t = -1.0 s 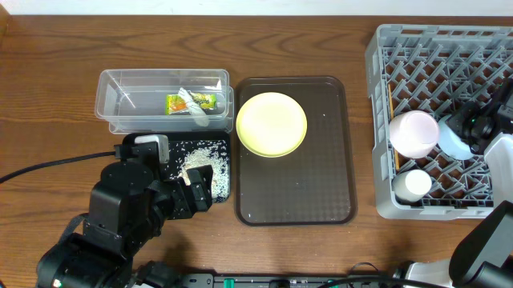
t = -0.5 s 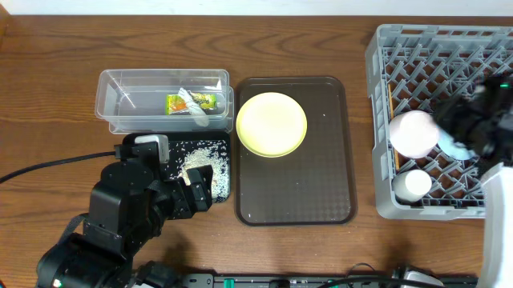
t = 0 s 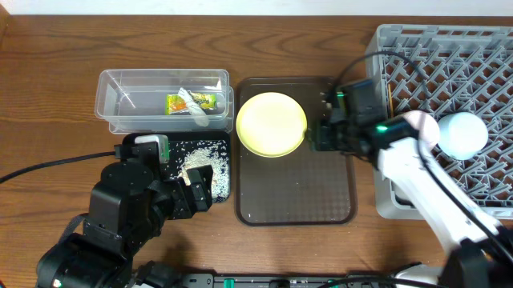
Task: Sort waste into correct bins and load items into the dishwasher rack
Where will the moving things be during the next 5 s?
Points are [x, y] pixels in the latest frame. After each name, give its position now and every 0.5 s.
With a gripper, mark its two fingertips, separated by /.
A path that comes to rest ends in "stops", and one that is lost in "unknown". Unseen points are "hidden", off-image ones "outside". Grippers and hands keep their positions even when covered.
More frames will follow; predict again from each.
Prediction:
yellow plate: [272, 124] [286, 119] [299, 115] [354, 97] [419, 76] [467, 63] [453, 74] [447, 76] stops
robot's right gripper: [305, 134]/[324, 134] [302, 130]/[307, 131] [322, 130]/[322, 130] [457, 111]/[457, 111] [511, 80]/[511, 80] [492, 68]/[492, 68] [475, 69]/outside [437, 69]/[488, 74] [337, 136]/[383, 121] [349, 171]/[395, 150] [354, 169]/[402, 143]

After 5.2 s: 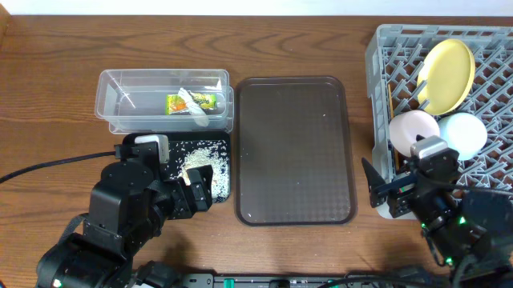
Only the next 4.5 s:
robot's left gripper: [169, 171]/[212, 169] [169, 171]/[212, 169] [169, 171]/[212, 169] [169, 171]/[212, 169] [169, 171]/[211, 169] [131, 137]/[177, 137] [128, 152]/[174, 154] [143, 156]/[184, 158] [148, 159]/[188, 161] [150, 162]/[189, 163]
robot's right gripper: [364, 159]/[414, 140] [351, 181]/[393, 164] [348, 175]/[390, 160] stops

